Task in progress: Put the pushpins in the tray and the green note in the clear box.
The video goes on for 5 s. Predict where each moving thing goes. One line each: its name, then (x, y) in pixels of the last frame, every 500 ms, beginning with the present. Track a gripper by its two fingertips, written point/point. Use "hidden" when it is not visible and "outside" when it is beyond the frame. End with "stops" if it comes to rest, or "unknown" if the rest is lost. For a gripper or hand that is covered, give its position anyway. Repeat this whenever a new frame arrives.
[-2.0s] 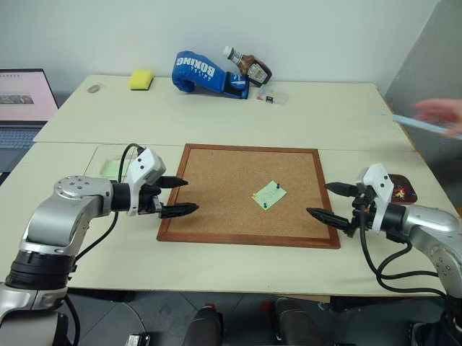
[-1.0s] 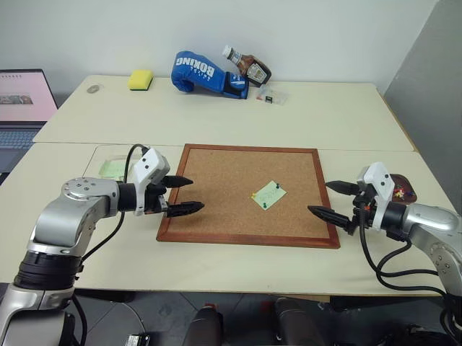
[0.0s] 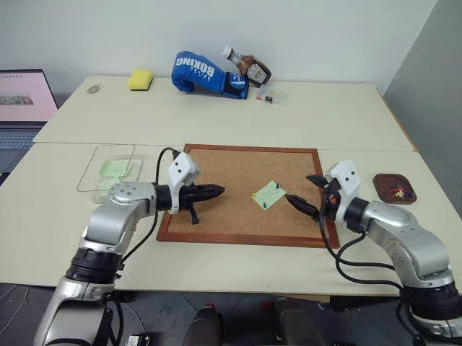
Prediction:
blue pushpin: (278, 186) (278, 186) (278, 186) (278, 186) hidden hidden hidden hidden hidden hidden (388, 183)
left gripper: (224, 188)/(224, 190) (226, 201)/(226, 203) stops
right gripper: (306, 177)/(285, 195) (285, 174)/(264, 190) (279, 180)/(266, 189) (274, 182)/(272, 185) (317, 180)/(315, 182) (359, 177)/(357, 179) (382, 179)/(380, 181) (381, 180)/(378, 183) (385, 178)/(378, 182) (356, 173)/(340, 182) (303, 171)/(283, 185)

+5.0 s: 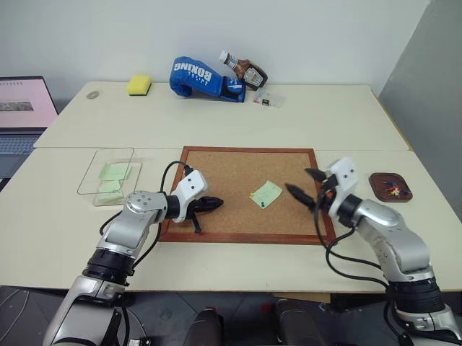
green pushpin: (263, 204) (263, 204) (260, 204) (260, 204) hidden hidden hidden hidden hidden (383, 175) hidden
right gripper: (305, 169)/(284, 184) (274, 188)/(258, 206) (262, 196)/(252, 210) (255, 199)/(253, 202) (298, 169)/(296, 171) (354, 147)/(352, 149) (399, 173)/(397, 175) (386, 175)/(384, 177) (390, 171)/(385, 175) (382, 165)/(367, 173) (339, 163)/(314, 174)

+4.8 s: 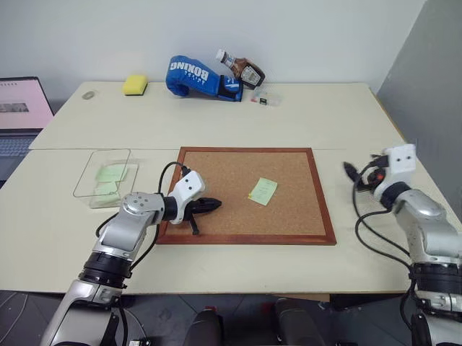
green note: (263, 191) (262, 191) (261, 192) (260, 192) (264, 182) (267, 170) (272, 159) (269, 159) (266, 162) (267, 164) (268, 167)
left gripper: (222, 202)/(222, 204) (221, 202)/(221, 204) (219, 203)/(219, 205) (218, 203)/(218, 205) (218, 203)/(218, 205) (220, 203)/(220, 205) (233, 186)/(238, 190) (248, 168)/(258, 172) (255, 163)/(267, 166) (257, 163)/(270, 168) (258, 165)/(272, 171)
right gripper: (371, 156)/(343, 163) (275, 177)/(258, 197) (251, 180)/(235, 199) (245, 188)/(241, 195) (247, 176)/(244, 180) (251, 159)/(250, 161) (259, 140)/(258, 142) (256, 139)/(255, 141) (253, 143)/(252, 145) (255, 146)/(254, 148) (255, 150)/(254, 152)

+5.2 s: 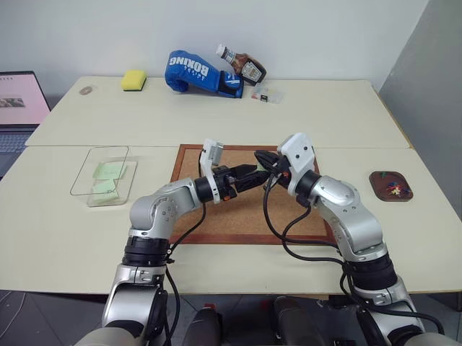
green note: (268, 169) (270, 166) (254, 170) (255, 170) (256, 167) (253, 168) (288, 190) (313, 204) (314, 206) (302, 193) (223, 157)
left gripper: (258, 167)/(272, 172) (254, 168)/(266, 172) (253, 170)/(266, 175) (256, 169)/(266, 173) (258, 165)/(260, 167) (260, 167)/(262, 168) (294, 189)/(295, 191) (321, 201)/(322, 202) (323, 203)/(324, 205) (310, 189)/(310, 190) (227, 150)/(228, 151)
right gripper: (255, 152)/(254, 154) (257, 148)/(256, 150) (240, 151)/(240, 154) (241, 152)/(240, 154) (249, 150)/(248, 152) (275, 138)/(274, 141) (371, 164)/(369, 166) (401, 170)/(399, 172) (403, 170)/(397, 172) (401, 163)/(376, 166) (332, 153)/(308, 168)

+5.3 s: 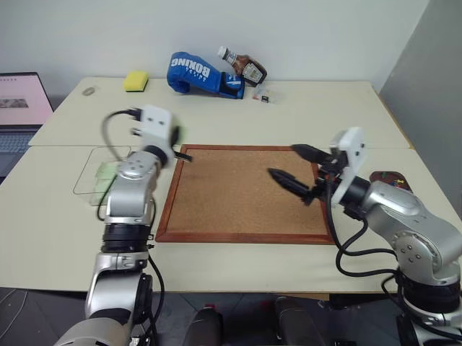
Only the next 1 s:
left gripper: (177, 127)/(178, 128) (124, 134)/(136, 131) (98, 147)/(121, 141)
right gripper: (291, 146)/(267, 169) (266, 148)/(246, 176) (261, 145)/(243, 173)

